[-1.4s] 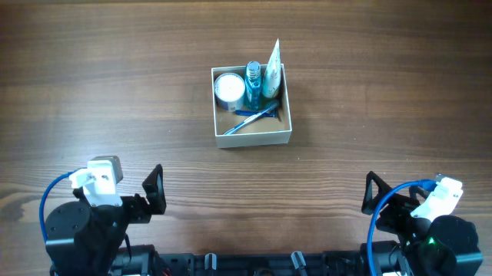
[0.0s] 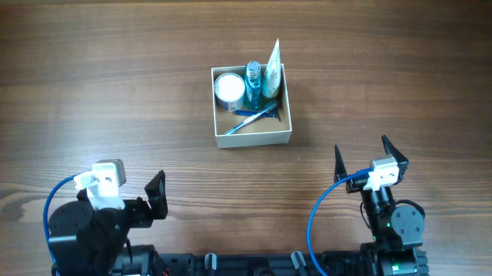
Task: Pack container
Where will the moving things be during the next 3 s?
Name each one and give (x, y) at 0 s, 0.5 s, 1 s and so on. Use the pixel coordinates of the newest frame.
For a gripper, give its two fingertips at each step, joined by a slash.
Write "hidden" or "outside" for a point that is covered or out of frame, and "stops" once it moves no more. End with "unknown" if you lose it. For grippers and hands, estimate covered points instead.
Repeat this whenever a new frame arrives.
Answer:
left gripper: (113, 169)/(162, 170) (119, 160)/(167, 163) (125, 152)/(171, 156) (131, 145)/(176, 151) (135, 142)/(179, 148) stops

